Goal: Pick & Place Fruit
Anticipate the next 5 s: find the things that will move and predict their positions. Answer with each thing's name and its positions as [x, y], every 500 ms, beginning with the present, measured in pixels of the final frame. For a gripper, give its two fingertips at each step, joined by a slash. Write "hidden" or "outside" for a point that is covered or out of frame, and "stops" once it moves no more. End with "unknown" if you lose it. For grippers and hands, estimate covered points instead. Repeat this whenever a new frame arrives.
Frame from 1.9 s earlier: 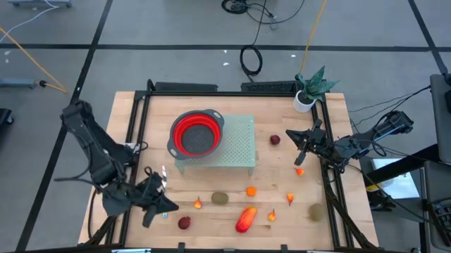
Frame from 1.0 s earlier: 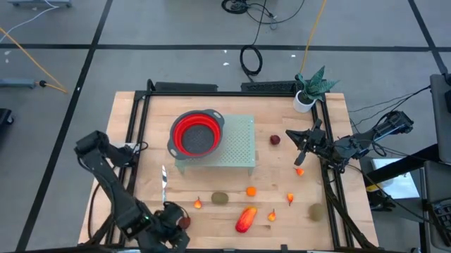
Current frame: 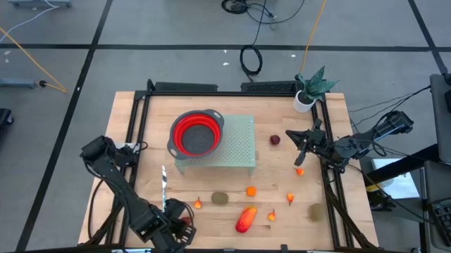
dark red pomegranate: [184, 223] [184, 223] [184, 223] [184, 223] [184, 223] [184, 223] [184, 223] [197, 217] [207, 213] [211, 213] [213, 212]
robot's left gripper: [181, 225]/[186, 228] [176, 221]/[188, 232] [175, 216]/[187, 228] [177, 215]/[188, 227] [179, 217]/[189, 230] [181, 218]/[190, 230] [182, 220]/[187, 227] [191, 221]/[197, 227] [216, 209]/[219, 217] [221, 206]/[221, 218] [213, 224]/[209, 240]

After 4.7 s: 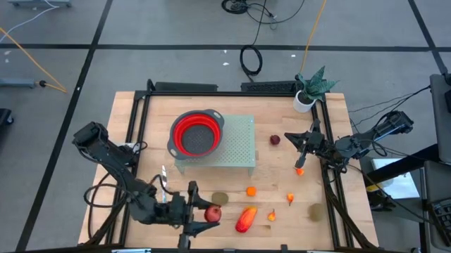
dark red pomegranate: [213, 214] [214, 210] [214, 207] [208, 162] [202, 122] [200, 113] [189, 121] [187, 128] [190, 133] stops
robot's left gripper: [221, 210]/[220, 224] [208, 231]/[203, 248] [222, 204]/[222, 217] [204, 156]/[211, 164] [207, 113]/[214, 121] [205, 110]/[211, 116] [191, 118]/[197, 124] [188, 127]/[193, 132] [188, 133]/[193, 139] [187, 131]/[195, 139] [195, 125]/[200, 130]

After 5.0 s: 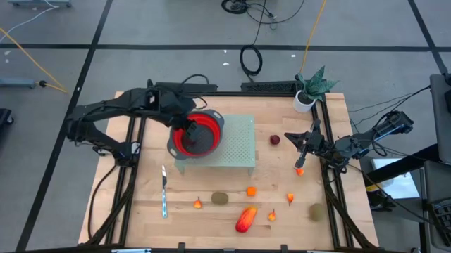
robot's left gripper: [195, 125]/[200, 130] [200, 143]/[202, 145] [208, 172]/[208, 172] [224, 202]/[224, 203] [231, 217]/[231, 217] [223, 225]/[223, 225] [201, 218]/[201, 218] [199, 211]/[201, 212] [192, 208]/[204, 211] [189, 205]/[204, 208] [190, 200]/[204, 202]

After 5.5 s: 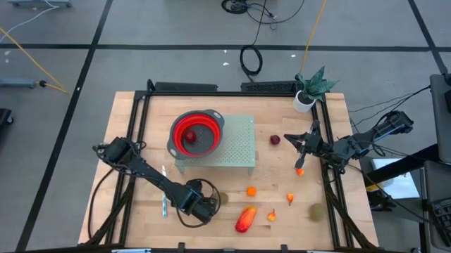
small orange pear: hidden hidden hidden hidden hidden [202, 213] [212, 224] [215, 230] [214, 231] [210, 225] [214, 206]
robot's left gripper: [192, 203]/[204, 205] [193, 204]/[201, 206] [194, 205]/[199, 206] [189, 209]/[195, 210] [185, 213]/[191, 214] [200, 211]/[204, 216] [217, 223]/[216, 231] [224, 234]/[221, 243] [217, 228]/[212, 239] [216, 216]/[212, 227] [218, 173]/[217, 178]

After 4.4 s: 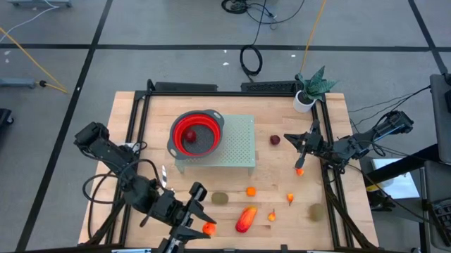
small orange pear: [209, 228] [213, 209] [217, 191] [219, 168] [215, 139] [210, 115] [204, 111] [197, 117] hidden hidden hidden
robot's left gripper: [214, 227]/[209, 238] [217, 178]/[216, 185] [219, 169]/[219, 173] [223, 173]/[226, 177] [222, 139]/[227, 143] [208, 106]/[214, 110] [208, 107]/[213, 111] [198, 123]/[201, 127] [198, 126]/[201, 130] stops

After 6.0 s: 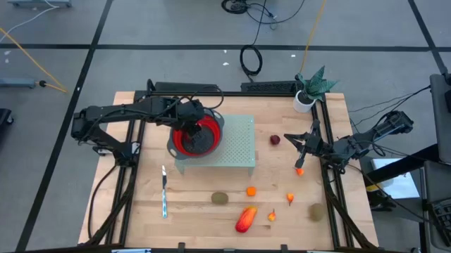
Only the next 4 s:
robot's left gripper: [197, 125]/[200, 129] [199, 126]/[202, 131] [198, 126]/[203, 135] [200, 115]/[204, 122] [197, 122]/[199, 124] [197, 141]/[197, 142] [192, 151]/[192, 152] [176, 137]/[176, 137] [157, 132]/[157, 132]
robot's right gripper: [284, 134]/[284, 134] [284, 134]/[284, 134] [284, 134]/[284, 134] [284, 134]/[284, 134] [284, 134]/[284, 134] [284, 135]/[284, 135] [278, 145]/[278, 145] [273, 146]/[273, 146] [273, 135]/[273, 135]

